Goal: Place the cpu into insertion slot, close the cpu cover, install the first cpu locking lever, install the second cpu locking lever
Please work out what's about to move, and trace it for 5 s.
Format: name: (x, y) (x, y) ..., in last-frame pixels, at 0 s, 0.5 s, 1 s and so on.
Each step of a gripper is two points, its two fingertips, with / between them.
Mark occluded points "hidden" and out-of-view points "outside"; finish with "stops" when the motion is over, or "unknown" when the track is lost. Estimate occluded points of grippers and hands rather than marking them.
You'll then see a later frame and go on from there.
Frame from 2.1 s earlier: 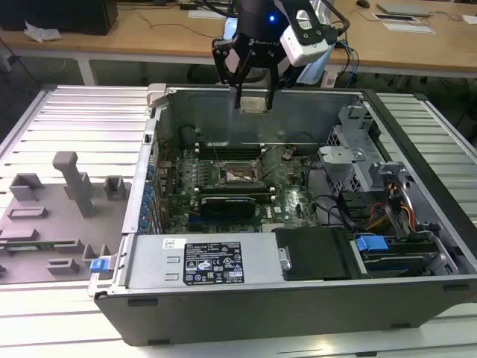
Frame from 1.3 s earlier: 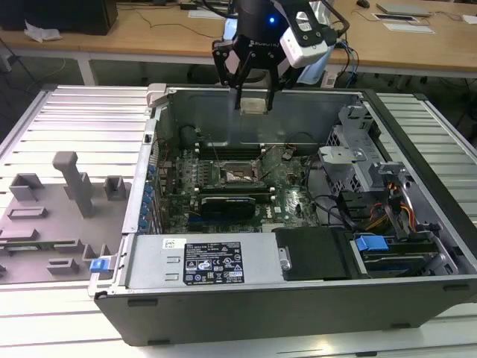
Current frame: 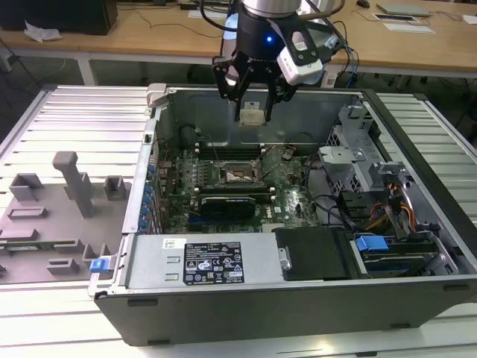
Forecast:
square silver CPU: (253, 117) (252, 120) (252, 124) (251, 127) (251, 131) (251, 134) (250, 137) (250, 139) (250, 140) stops
gripper: (264, 119)/(239, 119) (264, 123)/(239, 122) (264, 125)/(239, 124) (264, 128)/(239, 128) (263, 132)/(239, 131) (263, 136)/(239, 135) (263, 140)/(239, 139) (263, 141)/(239, 139) (263, 143)/(239, 140) stops

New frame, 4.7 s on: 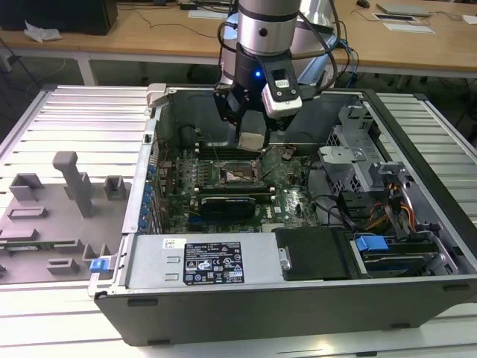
square silver CPU: (250, 142) (250, 143) (250, 144) (250, 146) (250, 147) (250, 149) (249, 150) stops
gripper: (264, 145)/(240, 141) (264, 147)/(241, 141) (264, 149)/(242, 142) (264, 151)/(242, 143) (264, 153)/(243, 143) (263, 155)/(244, 144) (262, 157)/(245, 145) (261, 159)/(246, 146) (260, 160)/(247, 146) stops

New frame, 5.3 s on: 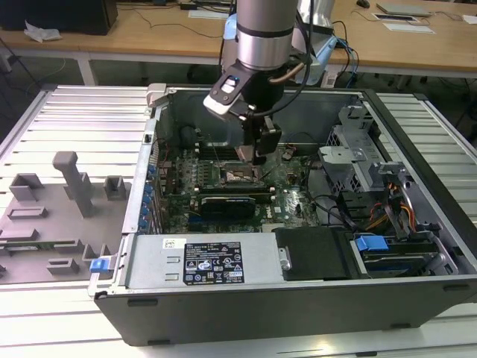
square silver CPU: (249, 154) (249, 154) (248, 155) (248, 156) (248, 156) (248, 159) (248, 161) (246, 162) stops
gripper: (257, 164)/(250, 148) (256, 165)/(250, 149) (255, 166)/(250, 150) (254, 167)/(250, 151) (255, 168)/(250, 152) (255, 170)/(250, 154) (253, 172)/(250, 156) (251, 174)/(248, 158) (249, 173)/(247, 157) stops

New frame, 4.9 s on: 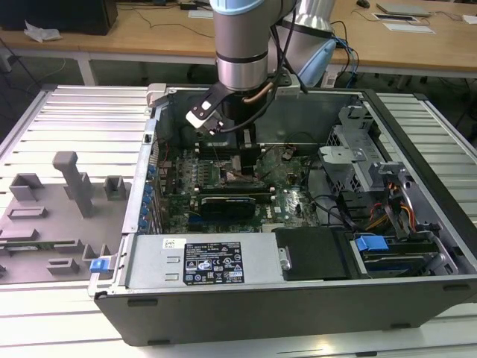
gripper: (247, 173)/(245, 158) (245, 174)/(243, 159) (244, 174)/(242, 159) (243, 176)/(242, 161) (243, 177)/(241, 162) (242, 179)/(240, 164) stops

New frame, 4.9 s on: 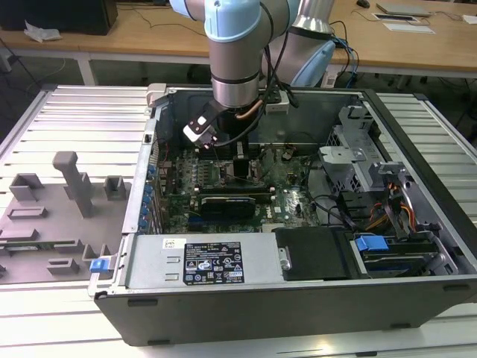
gripper: (241, 182)/(239, 164) (241, 181)/(240, 163) (242, 178)/(240, 161) (242, 178)/(240, 161) (242, 178)/(240, 161) (241, 175)/(240, 166) (241, 172)/(241, 170) (238, 171)/(238, 171) (238, 168)/(238, 168) (239, 161)/(239, 160) (241, 158)/(241, 158)

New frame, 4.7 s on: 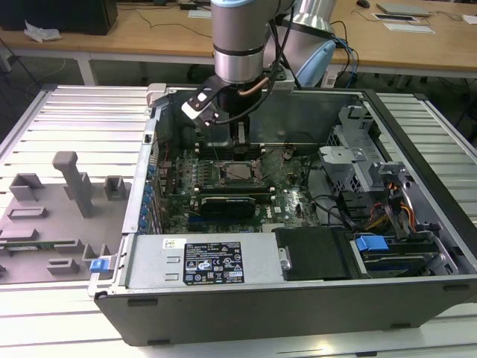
gripper: (239, 159)/(239, 159) (241, 158)/(241, 158) (241, 158)/(241, 158) (241, 158)/(241, 158) (241, 158)/(241, 158) (242, 158)/(241, 158) (242, 154)/(242, 154) (243, 145)/(243, 145) (244, 143)/(244, 143) (253, 143)/(252, 143) (261, 143)/(260, 143)

